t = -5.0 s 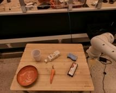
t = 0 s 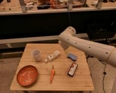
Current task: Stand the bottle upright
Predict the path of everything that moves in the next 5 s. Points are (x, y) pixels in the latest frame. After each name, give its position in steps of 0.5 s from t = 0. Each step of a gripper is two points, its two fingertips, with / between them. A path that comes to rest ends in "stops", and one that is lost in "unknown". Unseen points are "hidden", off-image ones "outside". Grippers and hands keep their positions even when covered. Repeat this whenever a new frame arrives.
robot's right gripper: (66, 54)/(59, 44) (63, 55)/(56, 45) (62, 55)/(55, 46) (61, 55)/(53, 47) (60, 55)/(52, 47) (59, 55)/(51, 48) (59, 55)/(50, 49) (59, 55)/(49, 50) (59, 55)/(48, 51) (58, 55)/(47, 52) (58, 55)/(47, 53)

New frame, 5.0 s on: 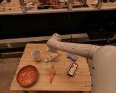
clear plastic bottle with white label: (53, 56) (52, 57) (52, 57) (52, 57) (51, 57) (51, 57) (50, 57) (50, 57) (50, 57) stops
robot's right gripper: (58, 55)/(47, 53) (58, 55)/(47, 54) (58, 55)/(46, 55) (57, 55)/(46, 56) (57, 56)/(46, 57) (56, 57)/(45, 58) (56, 56)/(45, 59) (55, 56)/(45, 59) (55, 56)/(45, 60) (54, 56)/(45, 60) (54, 56)/(45, 61)

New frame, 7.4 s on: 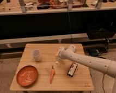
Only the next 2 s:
clear plastic bottle with white label: (59, 57) (59, 57) (59, 56) (59, 53) (61, 52)
robot's right gripper: (58, 58)/(58, 58) (60, 59)/(56, 57) (60, 58)/(57, 56) (58, 53)/(58, 52) (59, 52)/(59, 52)

